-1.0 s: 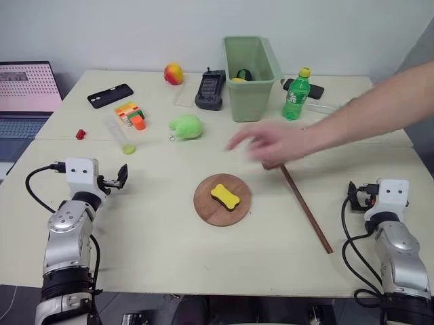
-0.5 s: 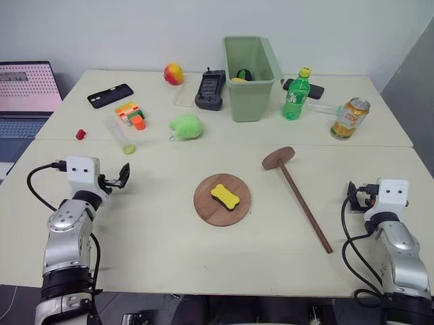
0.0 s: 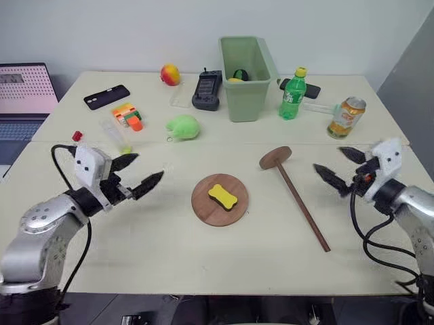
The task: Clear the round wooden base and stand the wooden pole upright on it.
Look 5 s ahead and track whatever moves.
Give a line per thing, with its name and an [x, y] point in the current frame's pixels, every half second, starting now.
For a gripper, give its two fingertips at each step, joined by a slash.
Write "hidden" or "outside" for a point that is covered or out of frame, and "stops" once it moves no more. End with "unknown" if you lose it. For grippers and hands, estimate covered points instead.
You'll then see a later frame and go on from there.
yellow and black sponge eraser: [224, 197] [224, 197] [224, 197] [224, 197] [257, 169] [354, 132] [349, 153] hidden [351, 160] [351, 160] hidden
wooden pole with round disc top: [292, 187] [292, 187] [292, 187] [292, 187] [292, 187] [292, 187] [292, 187] [292, 187] [292, 187] [288, 181] [262, 151]
left gripper: [139, 154]/[164, 171] [176, 200]/[194, 232] [171, 212]/[191, 243] [172, 209]/[192, 240] [188, 171]/[208, 202] [238, 123]/[257, 158] [238, 135]/[255, 167] [223, 169]/[233, 207] [224, 177]/[235, 216] [221, 176]/[235, 215] [209, 184]/[225, 221]
right gripper: [313, 165]/[338, 148] [233, 202]/[248, 178] [217, 219]/[232, 194] [212, 198]/[229, 193] [242, 168]/[258, 166] [341, 130]/[356, 126] [334, 148]/[358, 137] [295, 173]/[313, 159] [279, 192]/[290, 184] [274, 187]/[280, 183] [252, 159]/[256, 156]

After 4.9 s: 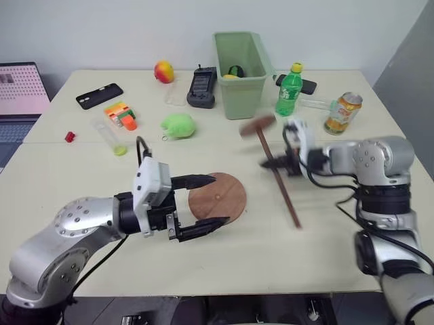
yellow and black sponge eraser: hidden [348, 160] [345, 160] [345, 160] [345, 160] [345, 160] [343, 162] [341, 167] [341, 170] [341, 171] [349, 169]
wooden pole with round disc top: [269, 157] [232, 127] [216, 127] [210, 133] [209, 135] [207, 135] [204, 142] [204, 150] [207, 149] [209, 151] [212, 149]
left gripper: [216, 178]/[230, 217] [178, 206]/[206, 237] [164, 203]/[196, 229] [163, 204]/[197, 230] [162, 206]/[195, 231] [160, 208]/[192, 233] [156, 212]/[189, 237] [155, 213]/[188, 238] [155, 212]/[187, 236] [158, 208]/[190, 233] [159, 206]/[192, 231]
right gripper: [260, 165]/[264, 161] [219, 139]/[224, 134] [202, 140]/[207, 135] [195, 148]/[201, 142] [196, 149]/[201, 143] [194, 150]/[199, 144] [193, 157]/[197, 151] [194, 165]/[200, 159] [197, 164]/[201, 158] [198, 167]/[201, 160] [201, 169]/[203, 162]

